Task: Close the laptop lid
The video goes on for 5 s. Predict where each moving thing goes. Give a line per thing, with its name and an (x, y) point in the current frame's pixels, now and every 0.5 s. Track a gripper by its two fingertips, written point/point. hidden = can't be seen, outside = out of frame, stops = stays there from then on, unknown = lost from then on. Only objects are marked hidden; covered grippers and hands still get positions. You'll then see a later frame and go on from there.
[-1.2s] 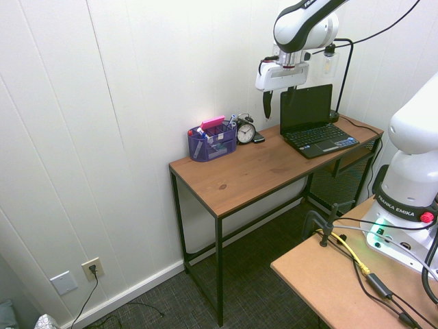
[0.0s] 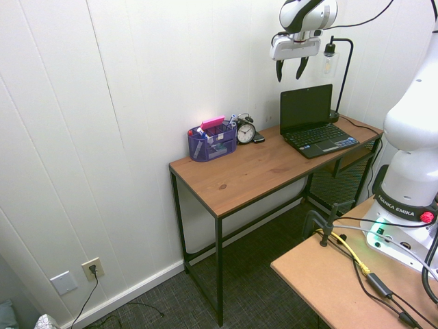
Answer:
black laptop: (315, 123) (315, 123) (315, 123) (315, 123) (315, 123) (316, 123) (316, 123) (318, 124) (319, 128) (320, 135) (321, 138)
white robot gripper with black fingers: (279, 82)/(297, 80) (287, 79)/(304, 78) (289, 83)/(305, 82) (290, 88)/(305, 88) (292, 91)/(302, 91) (298, 92)/(304, 92) (306, 94)/(308, 94) (312, 102)/(314, 102) (316, 108)/(318, 108) (319, 120)/(321, 120) (323, 128)/(325, 128)

